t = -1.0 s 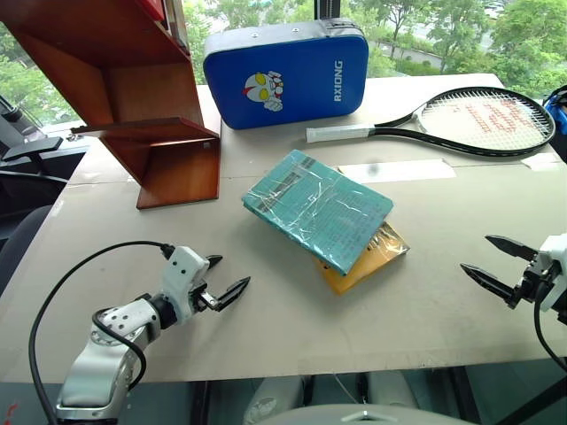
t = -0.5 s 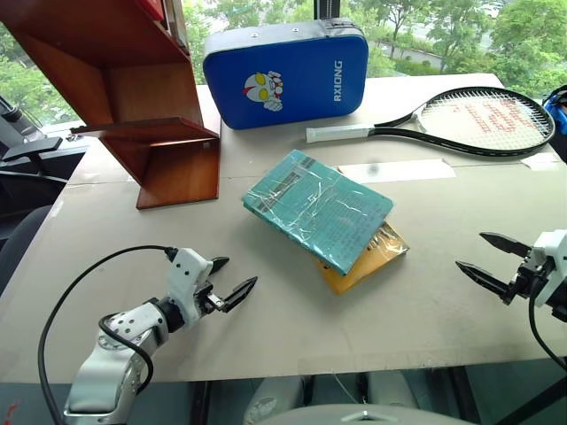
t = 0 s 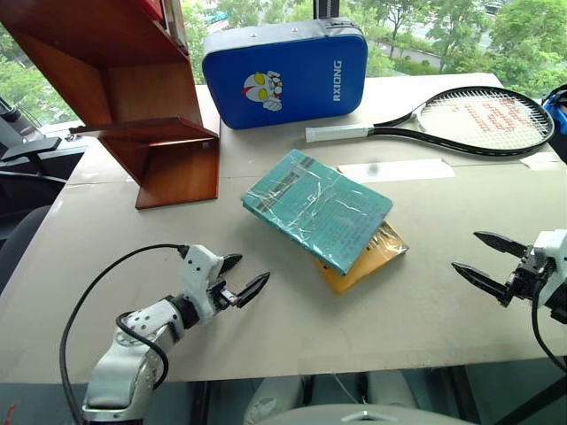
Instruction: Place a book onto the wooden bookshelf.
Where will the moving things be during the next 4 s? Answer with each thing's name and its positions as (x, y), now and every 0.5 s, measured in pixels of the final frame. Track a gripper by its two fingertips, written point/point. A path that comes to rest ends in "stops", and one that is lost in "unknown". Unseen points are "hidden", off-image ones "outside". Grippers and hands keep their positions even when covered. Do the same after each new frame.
teal plastic-wrapped book: (318, 209) (318, 209) (318, 209) (314, 200) (330, 64) (216, 71) (160, 73) (150, 93) (142, 106)
left gripper: (242, 256)/(270, 273) (292, 243)/(307, 231) (289, 229)/(293, 205) (287, 220)/(290, 211) (271, 86)/(286, 93) (188, 72)/(192, 85) (132, 65)/(144, 87) (112, 75)/(139, 110) (90, 71)/(150, 118)
right gripper: (451, 263)/(473, 233) (440, 253)/(455, 213) (439, 258)/(455, 217) (444, 247)/(460, 208) (455, 179)/(467, 143) (434, 157)/(440, 123) (431, 148)/(437, 116) (437, 144)/(448, 116) (445, 152)/(457, 127)

